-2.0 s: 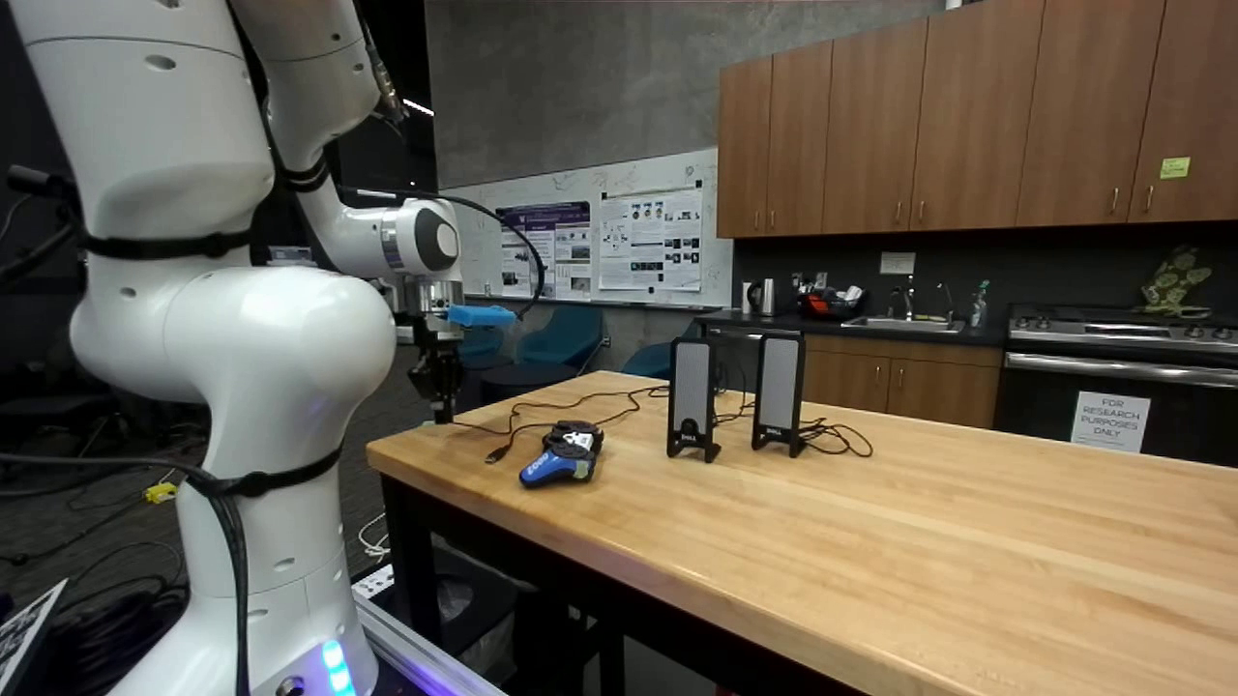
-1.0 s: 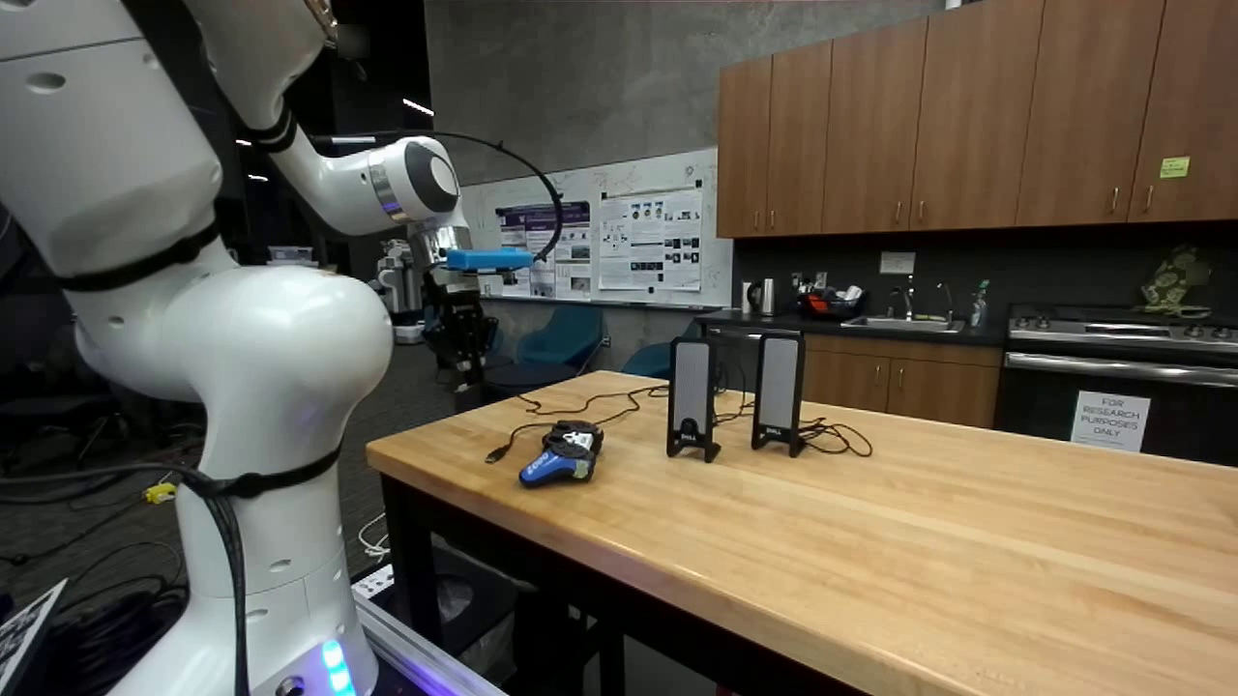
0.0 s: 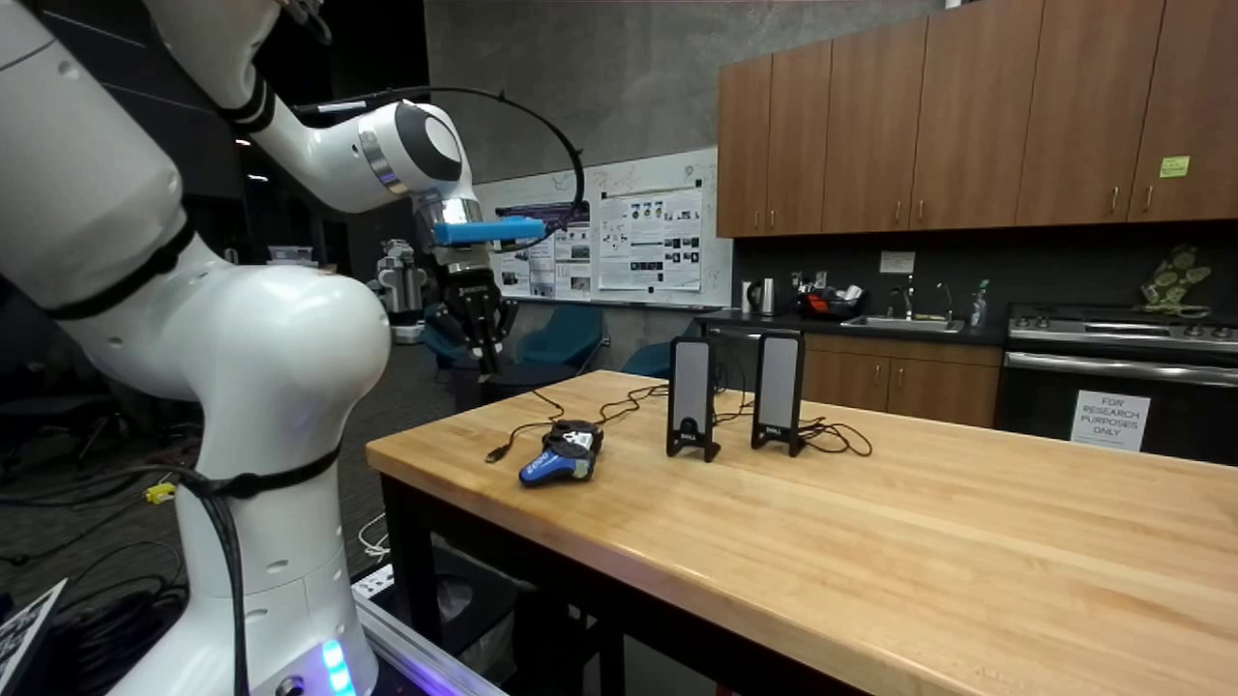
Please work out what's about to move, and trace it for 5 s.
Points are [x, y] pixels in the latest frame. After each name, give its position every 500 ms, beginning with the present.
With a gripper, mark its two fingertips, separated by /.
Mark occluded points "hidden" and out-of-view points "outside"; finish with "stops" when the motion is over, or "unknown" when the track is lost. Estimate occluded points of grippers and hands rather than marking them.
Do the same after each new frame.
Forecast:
black audio cable with green plug: [576, 412] [583, 408] [586, 407] [586, 414] [592, 416] [593, 421] [611, 445] stops
gripper: [496, 374]/[492, 375] [511, 347]/[507, 349] [514, 349]/[510, 350] [524, 367]/[519, 367] [547, 363]/[542, 363] [547, 362]/[543, 363] [551, 361]/[537, 365] [544, 354]/[508, 363] [536, 363]/[484, 370] [541, 392]/[485, 396] [526, 417]/[468, 417]

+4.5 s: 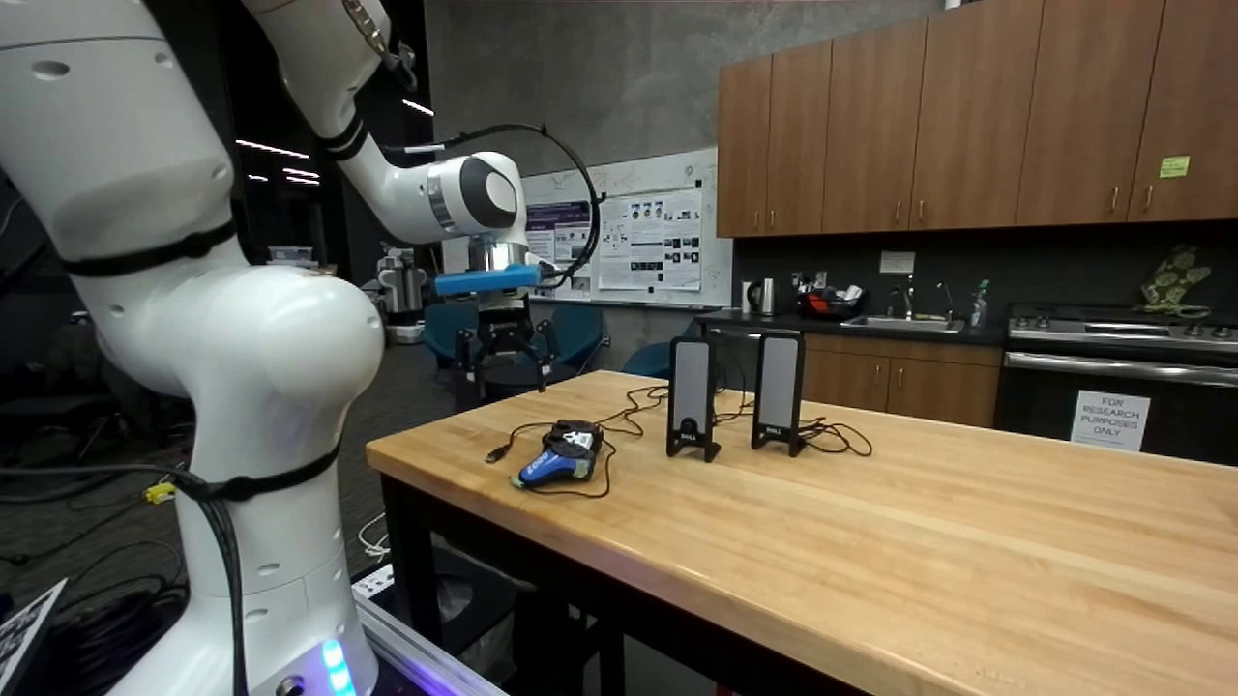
black USB cable: [576, 421] [576, 421] [576, 421] [576, 421] [576, 421] [570, 420] [561, 418] [552, 416] [544, 414] stops
gripper: [541, 393]/[484, 398] [525, 419]/[467, 419] [516, 438]/[457, 435] [515, 450]/[456, 445] [507, 455]/[469, 452] [489, 454]/[477, 453] [456, 450]/[444, 450] [440, 445]/[428, 446] [436, 443]/[425, 444] [445, 440]/[410, 442] [473, 426]/[416, 429]

